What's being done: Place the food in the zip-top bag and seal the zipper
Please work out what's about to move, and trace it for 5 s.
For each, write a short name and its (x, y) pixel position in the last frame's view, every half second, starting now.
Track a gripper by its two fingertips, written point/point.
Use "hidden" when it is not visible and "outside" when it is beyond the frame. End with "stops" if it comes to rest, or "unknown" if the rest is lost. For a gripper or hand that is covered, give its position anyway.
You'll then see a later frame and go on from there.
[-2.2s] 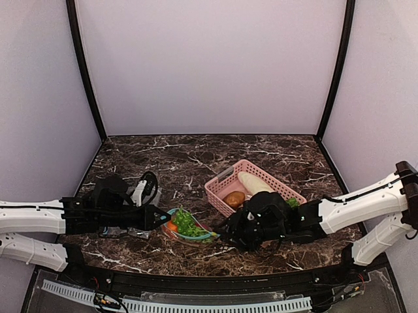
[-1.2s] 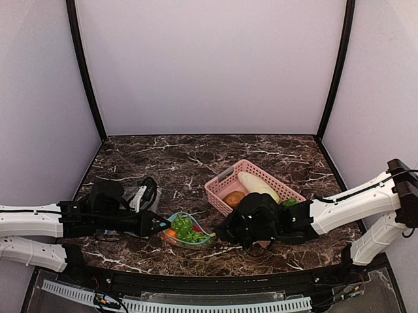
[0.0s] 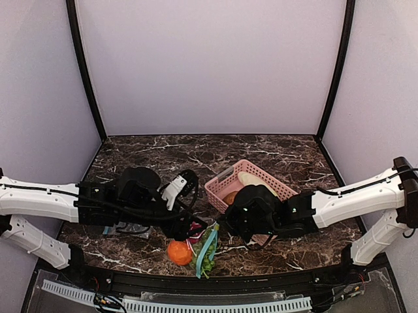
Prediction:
clear zip-top bag with blue zipper: (193, 246) (200, 245) (206, 245) (210, 245) (213, 246) (213, 246) (214, 243) (216, 240) (217, 238) (216, 244) (213, 254)
green grapes: (204, 253) (214, 251) (218, 252) (221, 254) (223, 254) (223, 252) (223, 250) (223, 248) (223, 246) (210, 255) (199, 265)
orange fruit: (179, 252) (188, 248) (193, 245) (197, 246) (200, 246) (200, 245) hidden hidden hidden hidden (206, 257)
red fruit: (194, 231) (197, 225) hidden hidden (225, 224) hidden hidden hidden (233, 216) (231, 230) (228, 243)
robot's left gripper: (193, 212)/(206, 225) (205, 218)/(218, 227) (218, 214)/(233, 224) (225, 213)/(237, 222) (227, 210)/(241, 224) (229, 213)/(239, 223) (232, 216)/(236, 221) (234, 218)/(235, 220) (236, 219)/(237, 221) (232, 236)/(232, 237) (224, 240)/(224, 242)
robot's right gripper: (218, 220)/(219, 220) (223, 214)/(223, 215) (234, 219)/(234, 220) (239, 220)/(239, 220) (242, 220)/(242, 220) (238, 218)/(239, 218) (238, 217)/(238, 218) (240, 215)/(240, 215) (242, 214)/(243, 215) (269, 191)/(279, 201) (243, 221)/(249, 214)

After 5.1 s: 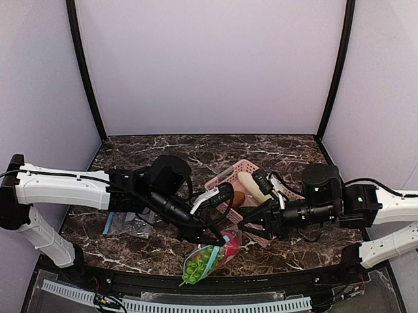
clear zip-top bag with blue zipper: (213, 255) (213, 256) (213, 257) (213, 259) (214, 259) (219, 255) (223, 252) (223, 252) (224, 252) stops
green grapes: (198, 266) (198, 266) (199, 266) (199, 266) (200, 265) (205, 260) (208, 255) (209, 255) stops
orange fruit: (206, 257) hidden hidden hidden hidden hidden hidden hidden hidden (235, 258) (236, 258)
red fruit: (228, 245) (228, 247) (228, 249) (228, 251) (229, 253) (235, 252) (240, 252) (240, 252) (240, 252) stops
robot's left gripper: (223, 242)/(223, 243) (220, 244)/(220, 245) (220, 244)/(220, 245) (220, 245)/(220, 246) (220, 237)/(221, 248) (218, 228)/(220, 238) (218, 234)/(220, 245) (221, 233)/(223, 245) (225, 233)/(226, 240) (224, 235)/(224, 242) (224, 237)/(225, 241)
robot's right gripper: (239, 226)/(243, 219) (225, 242)/(225, 237) (224, 244)/(225, 238) (222, 242)/(223, 241) (222, 239)/(222, 239) (224, 238)/(224, 238) (226, 236)/(227, 236) stops

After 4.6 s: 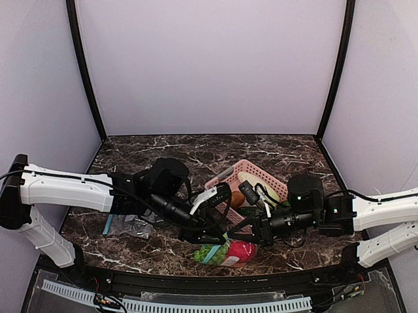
clear zip-top bag with blue zipper: (226, 252) (227, 252) (228, 249) (228, 247) (225, 253) (222, 255) (221, 255) (221, 253) (221, 248) (212, 243) (207, 243)
green grapes: (211, 253) (212, 255) (214, 253) (213, 251) (208, 258) (207, 260) (207, 258) (206, 255) (206, 251) (200, 248) (197, 250)
orange fruit: (235, 258) (237, 258) (237, 256) (236, 256) (233, 260) (231, 261) (231, 261) (231, 259) (230, 256) (219, 254) (212, 256)
red fruit: (242, 250) (243, 249) (244, 245) (245, 244) (241, 247) (239, 250) (238, 251) (239, 249) (239, 244) (229, 234) (222, 229)
robot's left gripper: (223, 236)/(224, 242) (225, 239)/(225, 240) (227, 235)/(227, 236) (228, 232)/(228, 233) (219, 244)/(220, 246) (219, 244)/(220, 245) (219, 244)/(219, 246) (221, 238)/(221, 239) (223, 234)/(223, 235) (213, 230)/(214, 230) (208, 225)/(209, 225)
robot's right gripper: (229, 234)/(229, 234) (229, 235)/(229, 234) (233, 227)/(233, 227) (240, 220)/(240, 220) (240, 219)/(242, 217) (229, 241)/(234, 232) (224, 243)/(224, 241) (228, 232)/(228, 232) (231, 228)/(231, 228) (227, 221)/(243, 210) (203, 239)/(231, 230)

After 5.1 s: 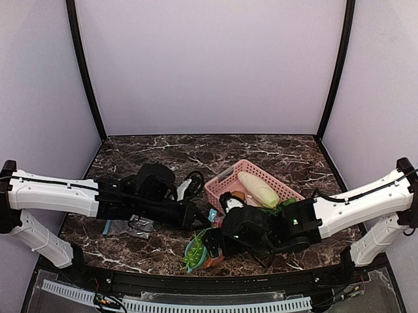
clear zip-top bag with blue zipper: (206, 244) (209, 243) (209, 225) (210, 228) (211, 228) (210, 225) (210, 219) (210, 217) (210, 221) stops
green grapes: (197, 251) (198, 252) (209, 240) (209, 242) (210, 242) (209, 239) (208, 231) (206, 225) (206, 229) stops
orange fruit: (212, 257) (214, 256) hidden (211, 229) (211, 229) (209, 224) (207, 220) hidden hidden hidden hidden
red fruit: (220, 228) hidden (207, 209) (210, 211) (211, 210) (210, 206) (211, 202) (214, 203) (214, 207) (215, 208) (217, 208)
robot's left gripper: (208, 225)/(209, 225) (208, 223)/(210, 223) (208, 222)/(209, 222) (211, 219)/(212, 219) (212, 219)/(213, 219) (213, 220)/(214, 220) (197, 214)/(216, 219) (178, 232)/(190, 236) (186, 226)/(195, 228) (193, 230)/(196, 230) (197, 232)/(198, 232)
robot's right gripper: (203, 240)/(232, 232) (202, 241)/(233, 237) (221, 242)/(249, 239) (220, 248)/(240, 240) (208, 251)/(226, 243) (215, 238)/(219, 237) (216, 233)/(217, 233) (214, 229)/(215, 229) (214, 232)/(214, 232) (213, 233)/(214, 233) (203, 234)/(222, 230)

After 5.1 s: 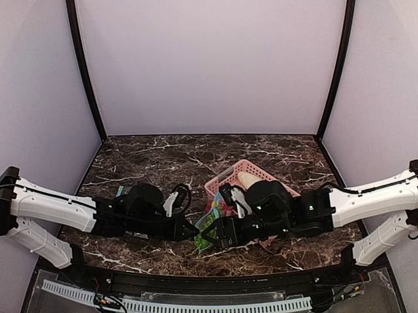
clear zip-top bag with blue zipper: (212, 222) (207, 222) (201, 222) (195, 234) (201, 241) (205, 240) (209, 233) (213, 226) (214, 218) (211, 238) (215, 239)
green grapes: (207, 232) (209, 228) (210, 224) (211, 234) (218, 242) (221, 243) (218, 243) (215, 241) (216, 234) (225, 241) (226, 241)
orange fruit: hidden hidden (190, 234) (185, 247) (191, 254) (195, 248) (197, 233) (199, 219) (200, 211) (199, 249) (202, 250)
red fruit: (217, 208) (206, 208) (195, 209) hidden (201, 231) (205, 227) (211, 220) (217, 213) (218, 204) (210, 228) (215, 228)
robot's left gripper: (198, 232)/(198, 232) (200, 232)/(200, 232) (203, 232)/(203, 232) (208, 234)/(208, 234) (216, 245)/(216, 245) (216, 247)/(216, 247) (217, 244)/(217, 244) (220, 239)/(220, 239) (222, 236)/(222, 236) (216, 232)/(217, 232) (216, 236)/(216, 236)
robot's right gripper: (203, 236)/(222, 231) (201, 246)/(222, 242) (207, 241)/(217, 240) (211, 234)/(215, 233) (224, 247)/(236, 243) (216, 255)/(221, 253) (213, 250)/(216, 249) (213, 243)/(216, 242) (214, 236)/(217, 236) (223, 229)/(233, 227) (239, 240)/(252, 240)

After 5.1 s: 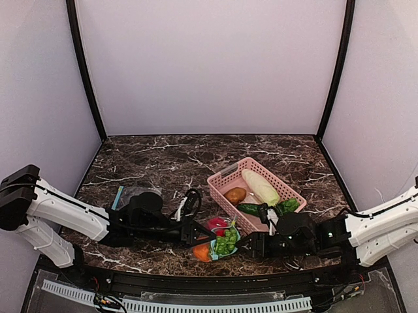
green grapes: (226, 241) (222, 241) (221, 240) (219, 238) (213, 235) (212, 237) stops
orange fruit: (203, 250) (196, 250) (197, 251) (201, 250) (206, 250) (208, 252) (208, 252) (209, 251) (211, 251) (214, 250) (214, 249)
robot's left gripper: (215, 237)/(215, 237) (213, 236)/(213, 236) (212, 236)/(212, 236) (207, 240)/(208, 239) (202, 228)/(221, 230) (199, 239)/(213, 241) (206, 240)/(211, 241) (205, 238)/(209, 240) (202, 234)/(211, 238) (183, 233)/(201, 236) (188, 238)/(198, 236)
robot's right gripper: (237, 244)/(249, 244) (230, 247)/(239, 248) (223, 247)/(228, 248) (226, 246)/(226, 246) (221, 238)/(222, 238) (220, 240)/(220, 240) (219, 242)/(220, 242) (219, 242)/(219, 242) (221, 241)/(221, 241) (220, 236)/(221, 236) (220, 237)/(221, 237)

